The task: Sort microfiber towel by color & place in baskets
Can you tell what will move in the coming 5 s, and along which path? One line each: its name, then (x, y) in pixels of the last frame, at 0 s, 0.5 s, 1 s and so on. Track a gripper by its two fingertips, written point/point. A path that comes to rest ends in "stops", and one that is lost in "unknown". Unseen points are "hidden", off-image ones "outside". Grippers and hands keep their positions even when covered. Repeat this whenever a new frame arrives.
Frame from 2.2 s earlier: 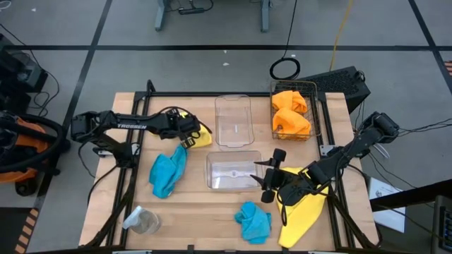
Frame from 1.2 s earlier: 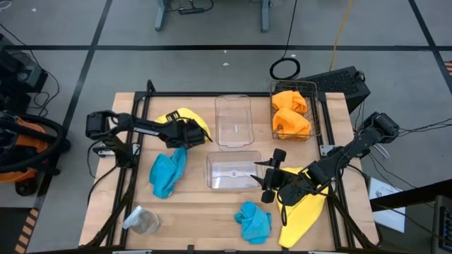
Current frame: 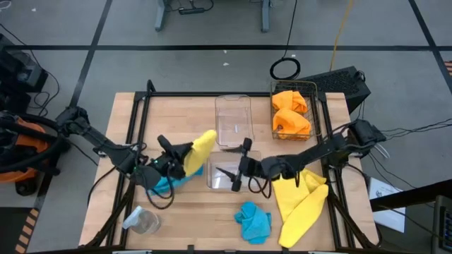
yellow microfiber towel: (198, 152) (202, 166) (204, 162) (219, 151) (228, 148) (229, 151) (229, 151) (228, 151) (228, 151) (230, 155) (229, 158)
robot's left gripper: (193, 143)/(193, 143) (202, 161)/(202, 161) (200, 155)/(200, 156) (186, 143)/(190, 149) (208, 152)/(214, 164) (214, 147)/(223, 163) (221, 144)/(226, 153) (223, 142)/(223, 143) (227, 146)/(227, 146) (228, 147)/(228, 148) (230, 154)/(230, 154)
robot's right gripper: (216, 166)/(221, 150) (213, 163)/(214, 146) (213, 153)/(213, 152) (229, 138)/(229, 138) (236, 142)/(236, 142) (237, 142)/(237, 142) (236, 146)/(237, 146) (239, 144)/(240, 143) (240, 162)/(240, 161) (242, 188)/(246, 175) (234, 172)/(241, 153)

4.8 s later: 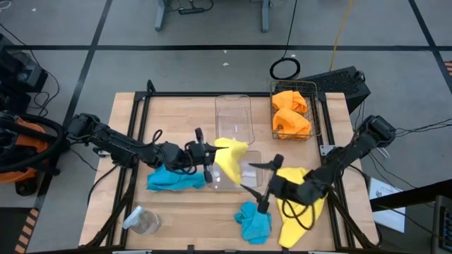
yellow microfiber towel: (230, 157) (226, 161) (230, 165) (234, 168) (235, 172) stops
yellow microfiber towel: (299, 202) (299, 202) (299, 202) (299, 202) (299, 202) (299, 202) (299, 202) (299, 202) (295, 207) (290, 211) (285, 215)
robot's left gripper: (229, 149)/(229, 150) (230, 155)/(230, 155) (226, 151)/(228, 159) (209, 143)/(213, 157) (208, 141)/(211, 154) (208, 142)/(211, 155) (208, 142)/(211, 156) (207, 143)/(211, 156) (208, 143)/(211, 157) (208, 144)/(211, 157) (217, 150)/(219, 164)
robot's right gripper: (241, 183)/(248, 163) (227, 166)/(232, 150) (232, 160)/(233, 159) (245, 165)/(245, 164) (242, 167)/(242, 167) (241, 169)/(242, 167) (243, 172)/(245, 162) (276, 193)/(277, 184) (298, 210)/(298, 196) (300, 209)/(299, 204) (295, 214)/(295, 213)

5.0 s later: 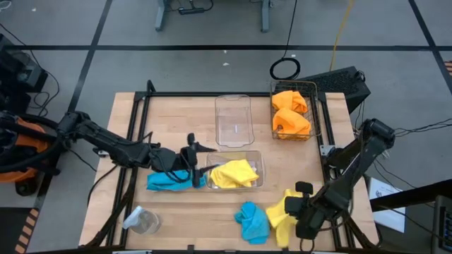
yellow microfiber towel: (285, 215) (261, 188) (249, 184) (237, 181) (237, 179) (238, 168) (237, 159) (235, 158) (233, 162) (232, 165) (231, 168)
robot's left gripper: (217, 150)/(219, 164) (229, 164)/(228, 180) (229, 162)/(228, 178) (230, 177)/(227, 193) (238, 175)/(235, 187) (238, 168)/(238, 169) (236, 160)/(236, 161) (236, 170)/(236, 171) (233, 159)/(233, 162) (224, 167)/(224, 174) (219, 164)/(220, 171)
robot's right gripper: (295, 214)/(295, 213) (273, 186)/(273, 186) (253, 178)/(253, 178) (236, 182)/(236, 182) (233, 179)/(233, 179) (243, 175)/(246, 166) (245, 173)/(255, 155) (234, 165)/(239, 151) (239, 166)/(239, 165) (246, 166)/(246, 165) (235, 167)/(236, 166)

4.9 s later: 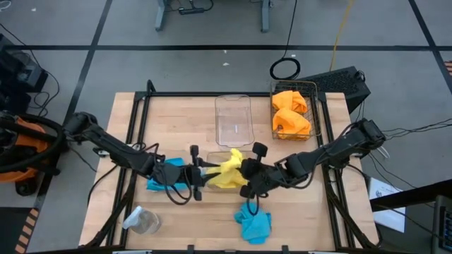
robot's left gripper: (220, 166)/(221, 173) (218, 165)/(218, 172) (218, 165)/(218, 172) (217, 166)/(218, 172) (217, 166)/(218, 172) (217, 166)/(217, 172) (215, 166)/(215, 172) (209, 165)/(210, 172) (184, 173)/(186, 180) (175, 173)/(176, 186) (181, 176)/(181, 177)
robot's right gripper: (236, 166)/(236, 165) (242, 169)/(244, 165) (250, 170)/(253, 159) (249, 170)/(250, 165) (246, 162)/(246, 162) (246, 160)/(246, 160) (242, 168)/(242, 168) (240, 167)/(240, 167) (245, 179)/(245, 179) stops

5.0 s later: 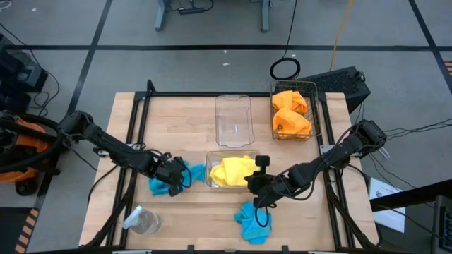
blue microfiber towel: (175, 177) (191, 164) (207, 150) (212, 159) (215, 166) (215, 167) (213, 167) (213, 164) (220, 155) (230, 119) (231, 115)
robot's left gripper: (181, 176)/(181, 177) (190, 149)/(190, 149) (203, 150)/(203, 151) (214, 165)/(214, 166) (216, 167)/(216, 168) (213, 162)/(213, 163) (217, 168)/(217, 169) (218, 168)/(217, 174) (208, 163)/(207, 180) (203, 160)/(202, 176) (203, 158)/(203, 174)
robot's right gripper: (245, 177)/(245, 177) (244, 176)/(244, 176) (231, 171)/(231, 169) (220, 176)/(222, 160) (213, 173)/(215, 154) (223, 189)/(225, 172) (213, 175)/(216, 157) (213, 169)/(214, 161) (220, 159)/(220, 157) (235, 115)/(236, 114) (234, 110)/(235, 108)

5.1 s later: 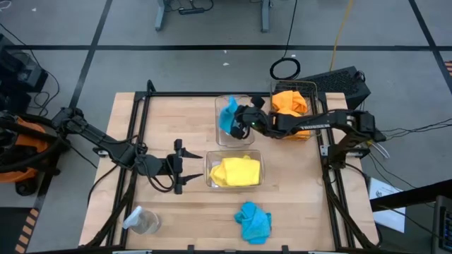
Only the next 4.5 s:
robot's left gripper: (203, 158)/(203, 174) (203, 158)/(203, 174) (203, 158)/(203, 174) (202, 158)/(202, 174) (202, 158)/(202, 174) (213, 149)/(215, 165) (221, 144)/(224, 160) (221, 144)/(224, 160) (221, 141)/(224, 157) (214, 130)/(217, 148)
robot's right gripper: (234, 110)/(235, 109) (233, 115)/(239, 108) (234, 111)/(240, 102) (234, 108)/(239, 101) (236, 110)/(236, 109) (233, 108)/(233, 108) (234, 111)/(234, 111) (239, 134)/(239, 134) (240, 135)/(240, 135) (241, 130)/(241, 130)

